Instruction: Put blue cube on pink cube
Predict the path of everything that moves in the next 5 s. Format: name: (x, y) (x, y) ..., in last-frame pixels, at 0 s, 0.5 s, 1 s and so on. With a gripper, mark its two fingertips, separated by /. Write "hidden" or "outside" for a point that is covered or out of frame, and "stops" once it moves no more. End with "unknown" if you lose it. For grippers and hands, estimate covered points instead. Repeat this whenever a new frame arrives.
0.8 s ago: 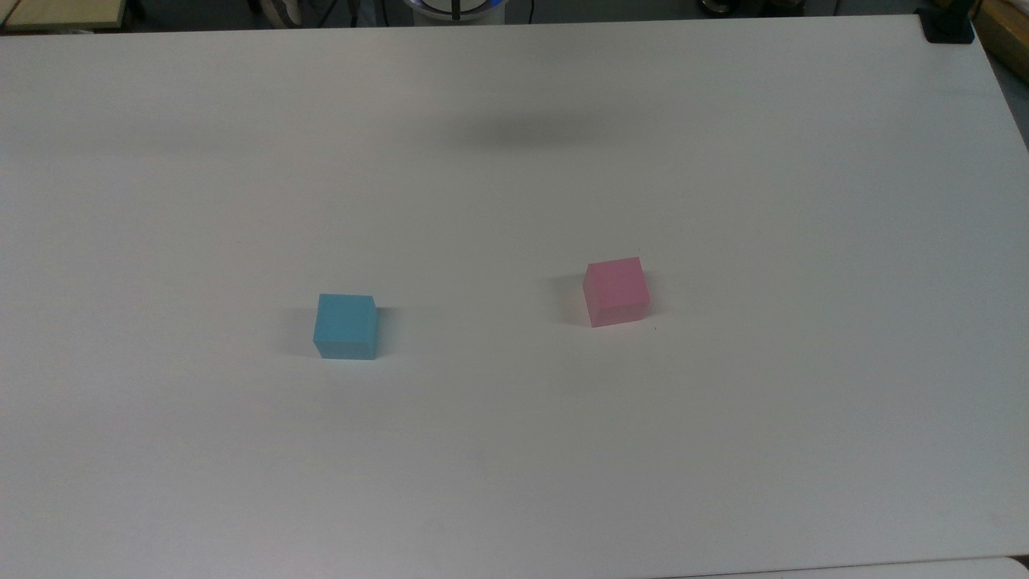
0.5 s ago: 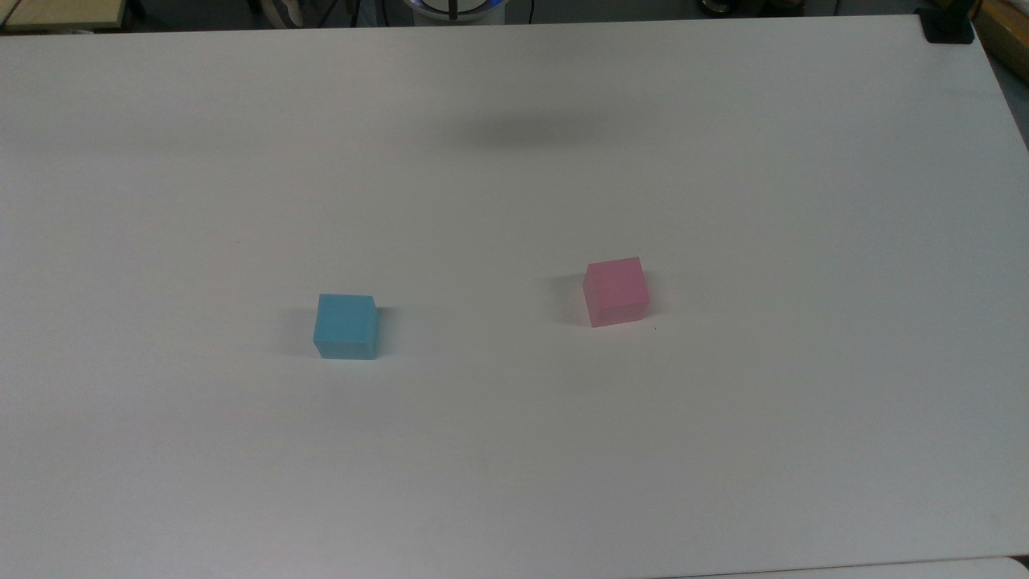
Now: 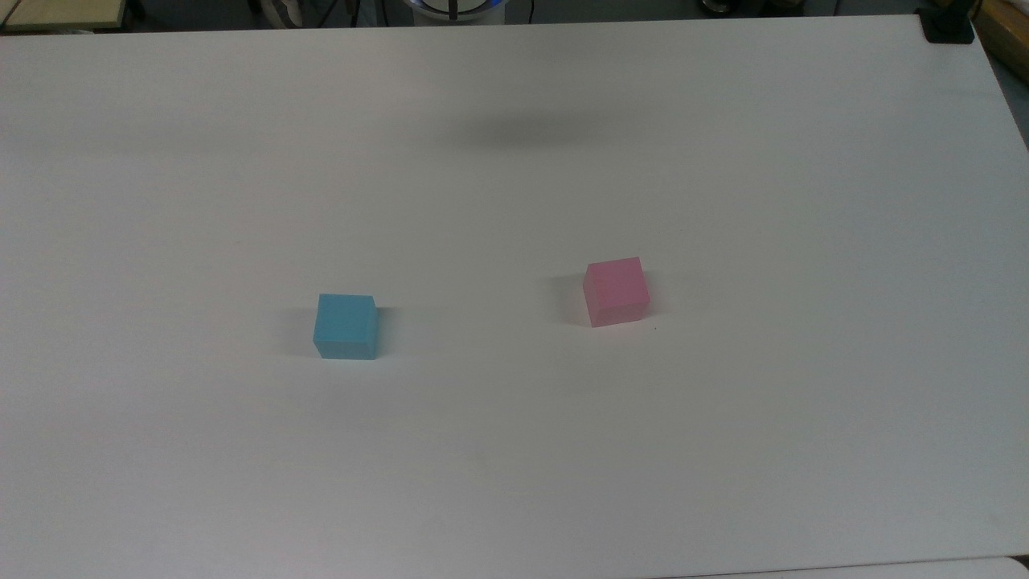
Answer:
blue cube: (346, 326) (346, 326) (346, 326) (346, 326) (346, 326) (346, 326) (346, 326) (346, 326) (346, 326) (342, 329) (327, 279)
gripper: (356, 7)/(448, 13) (356, 11)/(449, 16) (357, 13)/(449, 18) (347, 71)/(439, 77) (280, 162)/(369, 166) (280, 224)/(364, 224) (298, 288)/(374, 297) (307, 311)/(379, 320) (315, 318)/(378, 326) (321, 321)/(370, 327) (302, 284)/(356, 292)

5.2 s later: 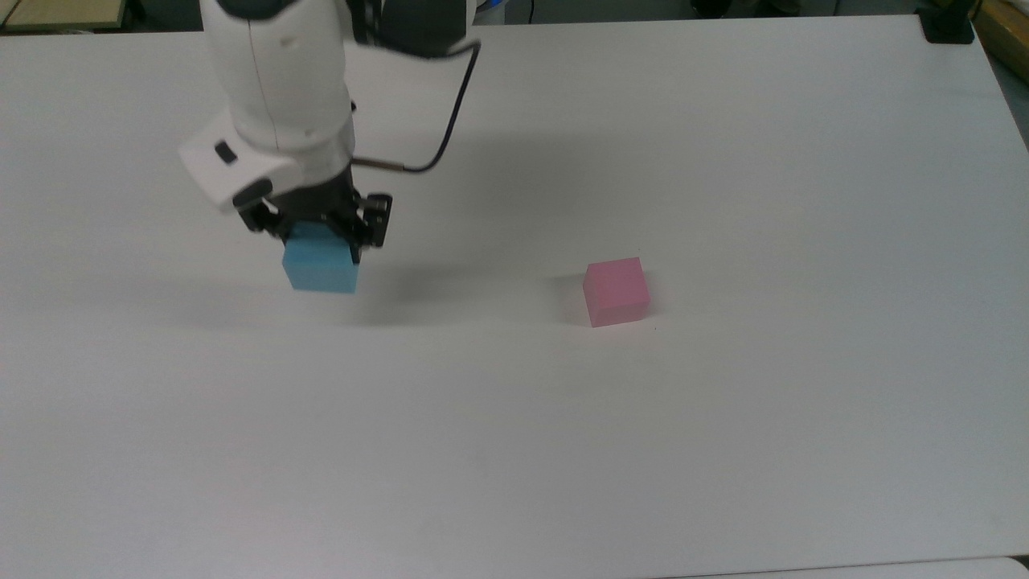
blue cube: (320, 256) (397, 203) (622, 183) (669, 187) (647, 220) (635, 249) (627, 266) stops
gripper: (296, 250)/(352, 258) (362, 199)/(424, 203) (613, 175)/(672, 170) (634, 185)/(689, 180) (618, 228)/(670, 224) (603, 262)/(652, 258) (599, 265)/(648, 261) (592, 271)/(658, 266) (586, 256)/(661, 252) (540, 104)/(630, 107) (400, 37)/(496, 45)

